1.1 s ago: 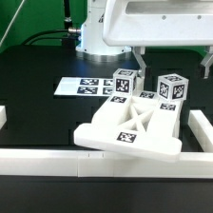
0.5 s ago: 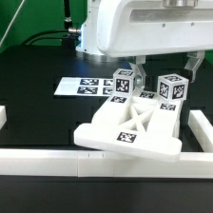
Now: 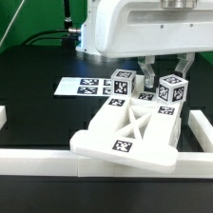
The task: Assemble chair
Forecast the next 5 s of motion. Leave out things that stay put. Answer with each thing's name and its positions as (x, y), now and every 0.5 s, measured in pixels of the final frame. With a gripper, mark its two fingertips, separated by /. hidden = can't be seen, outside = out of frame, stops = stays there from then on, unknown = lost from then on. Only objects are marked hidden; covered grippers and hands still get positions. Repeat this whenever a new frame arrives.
white cube nut with markers: (172, 89) (176, 90) (177, 90) (177, 91) (178, 91) (179, 91) (180, 91) stops
white chair assembly: (134, 124) (141, 115) (142, 116) (143, 116) stops
gripper: (156, 86)/(173, 84) (161, 86)/(180, 85) (168, 86)/(188, 87) (174, 86)/(192, 88) (182, 88)/(196, 90) (190, 90)/(197, 94) (186, 83)/(201, 90) (178, 76)/(207, 81) (159, 79)/(204, 83) (159, 88)/(206, 90) (167, 90)/(192, 90)

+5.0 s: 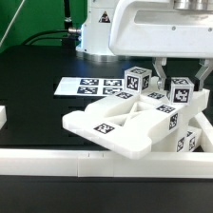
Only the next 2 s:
white cube nut with markers: (181, 91) (181, 91) (180, 91) (178, 91) (169, 92)
white chair assembly: (144, 117) (145, 117) (146, 118) (143, 115) (141, 112)
gripper: (167, 90)/(192, 90) (170, 89)/(191, 91) (171, 89)/(191, 92) (171, 89)/(188, 93) (166, 88)/(175, 92)

